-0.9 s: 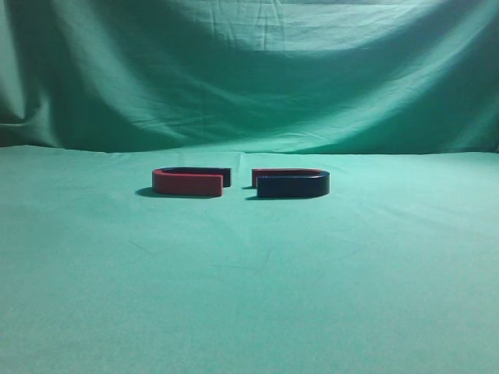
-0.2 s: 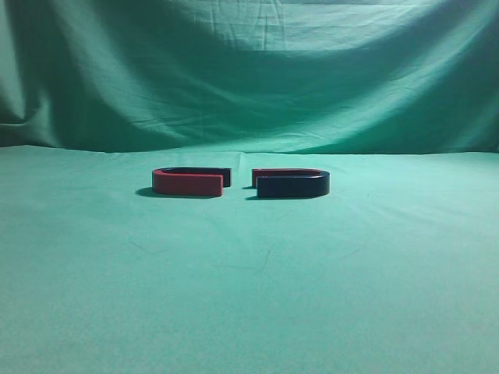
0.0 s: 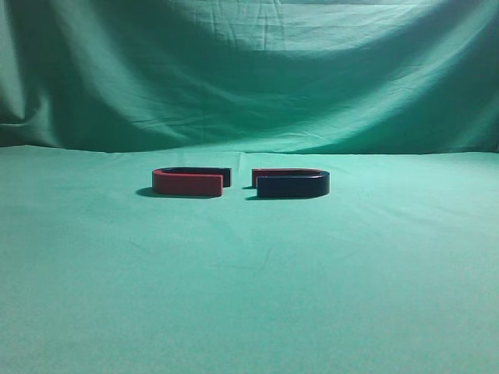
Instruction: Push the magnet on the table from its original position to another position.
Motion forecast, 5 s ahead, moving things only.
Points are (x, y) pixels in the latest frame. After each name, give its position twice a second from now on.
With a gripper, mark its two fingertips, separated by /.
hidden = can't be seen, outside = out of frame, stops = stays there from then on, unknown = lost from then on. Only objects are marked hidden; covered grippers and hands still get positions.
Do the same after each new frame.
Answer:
red and dark blue horseshoe magnet: (291, 182) (291, 182) (291, 182) (291, 182) (291, 182) (291, 182) (291, 182) (285, 182) (276, 182) (267, 182) (264, 182)
robot's right gripper: outside outside outside (497, 180)/outside (395, 170)/(432, 164) (334, 177)/(366, 173) (316, 180)/(346, 175) (294, 178)/(324, 174) (296, 150)/(326, 145) (329, 33)/(372, 27) (388, 26)/(442, 16)

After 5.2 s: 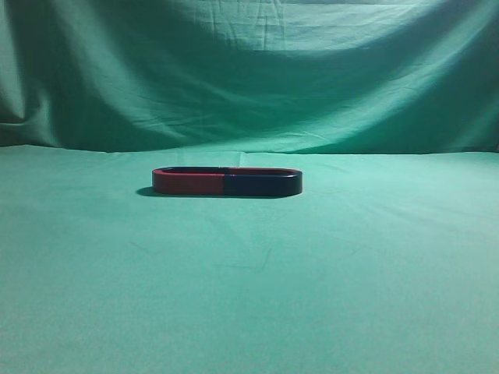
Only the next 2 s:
robot's right gripper: (438, 20)/(492, 11) outside outside outside outside

